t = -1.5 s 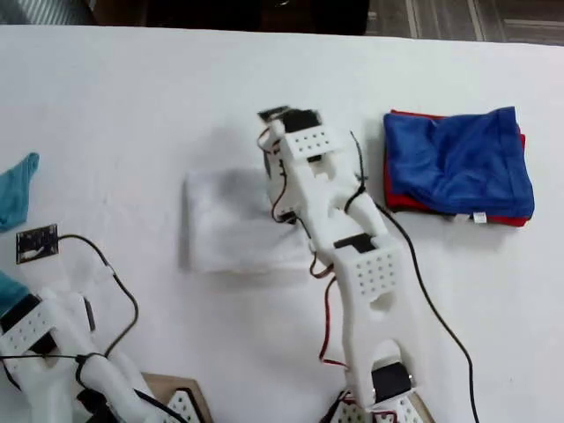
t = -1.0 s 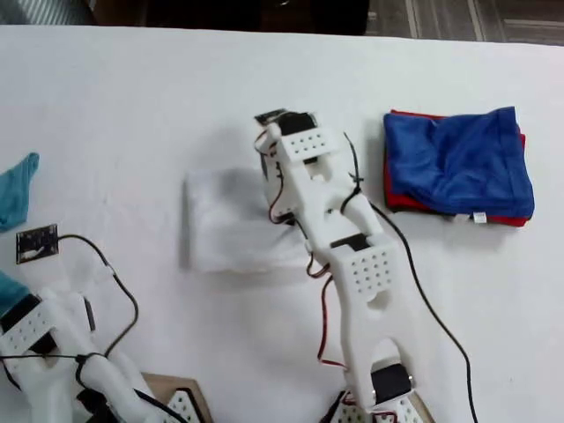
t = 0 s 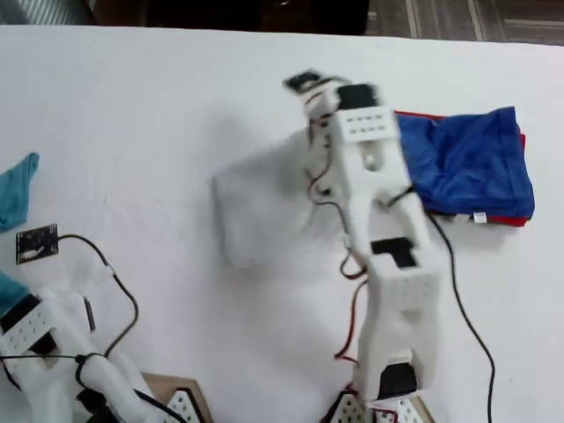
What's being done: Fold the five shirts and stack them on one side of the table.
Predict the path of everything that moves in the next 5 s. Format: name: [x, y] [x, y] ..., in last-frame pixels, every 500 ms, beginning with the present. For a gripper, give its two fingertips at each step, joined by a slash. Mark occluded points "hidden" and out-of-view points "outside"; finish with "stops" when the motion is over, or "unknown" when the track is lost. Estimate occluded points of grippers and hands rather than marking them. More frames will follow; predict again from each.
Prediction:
white folded shirt: [280, 204] [332, 180] [385, 156] [429, 137] [444, 139] [454, 136] [468, 132] [471, 135] [472, 137] [479, 139] [481, 140]
right gripper: [327, 184]/[336, 175] [378, 165]/[386, 157] [429, 145]/[437, 138] [473, 131]/[481, 125] [492, 136]/[500, 130] [497, 138]/[505, 132] [508, 139]/[516, 133] [506, 122]/[521, 118] [460, 123]/[478, 114] [449, 164]/[467, 146] [451, 177]/[471, 153]

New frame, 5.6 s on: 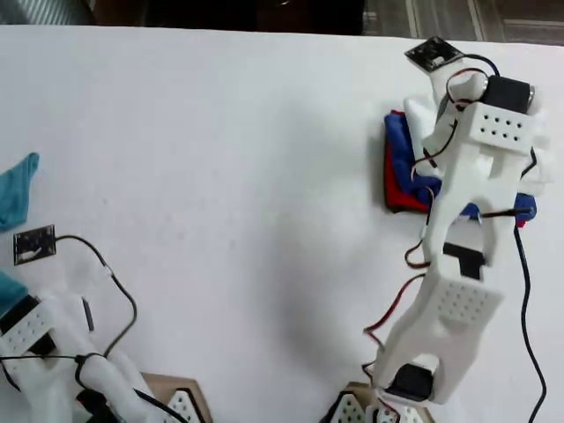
white folded shirt: [478, 139] [478, 139] [478, 139] [478, 139] [478, 139] [478, 139] [478, 139] [477, 141] [475, 147] [466, 150] [457, 153]
right gripper: [432, 161]/[455, 132] [470, 148]/[485, 134] [506, 145]/[517, 137] [532, 133]/[544, 133] [497, 140]/[512, 135] [449, 163]/[469, 143] [428, 173]/[449, 152] [430, 179]/[446, 163] [432, 183]/[444, 174] [421, 188]/[432, 179] [407, 192]/[419, 183]

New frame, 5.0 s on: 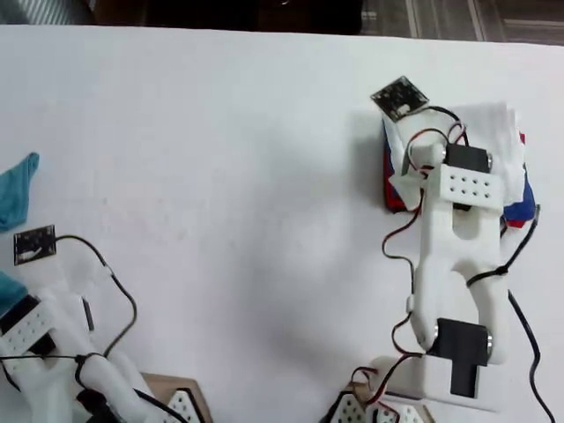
teal shirt: [7, 256] [7, 256] [7, 256] [7, 256] [7, 256] [7, 256] [7, 256] [7, 256] [7, 255] [7, 252] [55, 249]
left gripper: [86, 325]/[78, 329] [86, 325]/[78, 329] [86, 325]/[78, 329] [86, 325]/[79, 329] [86, 325]/[79, 329] [79, 324]/[72, 328] [46, 319]/[38, 321] [12, 314]/[2, 314] outside outside outside
right gripper: [407, 192]/[419, 183] [448, 182]/[469, 167] [479, 169]/[504, 161] [487, 166]/[511, 163] [507, 145]/[527, 151] [461, 154]/[481, 152] [396, 209]/[416, 197] [370, 270]/[385, 259] [354, 289]/[366, 282] stops

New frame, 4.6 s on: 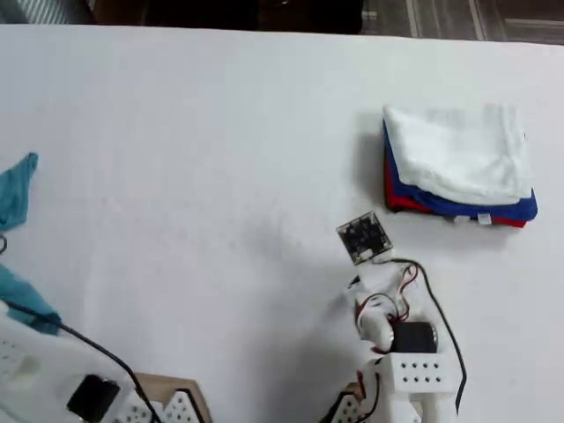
teal shirt: [7, 252] [67, 249] [126, 245] [172, 240] [164, 232] [164, 232] [164, 232] [164, 232] [164, 232] [164, 232] [153, 232]
left gripper: outside outside outside [167, 236]/[132, 223] [171, 298]/[143, 278] [145, 285]/[127, 275] [106, 275]/[90, 267] [159, 302]/[123, 273] [183, 286]/[148, 283] [169, 285]/[156, 284] [125, 264]/[113, 264]
right gripper: [352, 287]/[362, 280] [351, 288]/[362, 281] [350, 288]/[361, 281] [350, 288]/[360, 281] [349, 289]/[360, 282] [349, 289]/[360, 282] [348, 289]/[359, 282] [345, 290]/[355, 283] [345, 290]/[355, 283] [345, 290]/[355, 283] [317, 290]/[328, 281]

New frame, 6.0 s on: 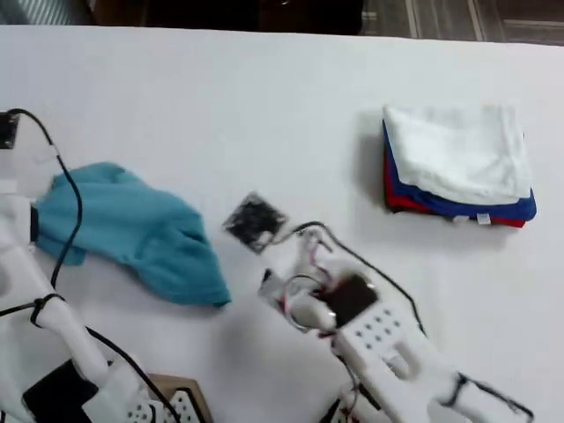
teal shirt: [132, 232] [127, 232] [121, 233] [120, 232] [142, 223] [163, 213] [188, 214] [210, 219] [210, 215] stops
left gripper: [37, 224]/[28, 224] [31, 223]/[22, 223] [24, 221]/[16, 223] [26, 221]/[16, 222] [58, 224]/[44, 223] [91, 228]/[71, 224] [133, 267]/[104, 248] [172, 312]/[135, 276] [167, 284]/[143, 265] [150, 263]/[131, 251] [167, 280]/[149, 259]
right gripper: [263, 289]/[272, 278] [241, 298]/[248, 286] [219, 307]/[224, 295] [207, 305]/[212, 293] [239, 260]/[244, 249] [271, 214]/[277, 205] [327, 185]/[334, 177] [385, 172]/[392, 164] stops

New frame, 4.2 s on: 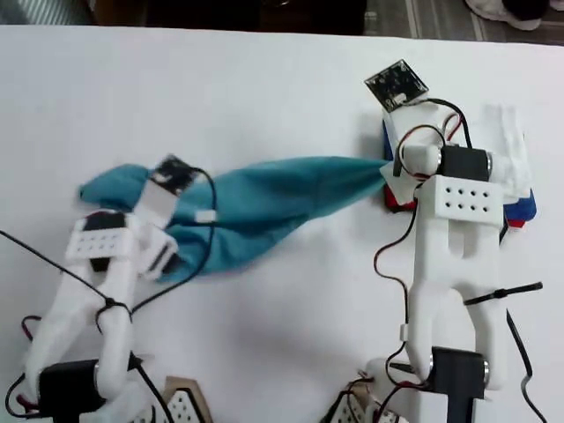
teal shirt: [210, 213] [208, 211] [209, 213] [210, 214] [210, 216] [210, 212] [212, 216] [214, 219] [222, 222] [233, 221] [229, 212]
left gripper: [166, 272]/[146, 260] [139, 256]/[122, 245] [186, 295]/[168, 268] [195, 307]/[175, 274] [179, 300]/[156, 268] [166, 263]/[156, 251] [176, 287]/[166, 273] [187, 312]/[177, 294] [191, 317]/[181, 294] [192, 301]/[173, 268] [166, 254]/[141, 224]
right gripper: [384, 171]/[391, 163] [384, 171]/[391, 163] [384, 171]/[391, 163] [384, 171]/[391, 163] [384, 171]/[391, 163] [384, 171]/[391, 163] [384, 171]/[391, 163] [384, 171]/[391, 163] [393, 169]/[400, 161] [405, 166]/[412, 158] [403, 166]/[410, 158]

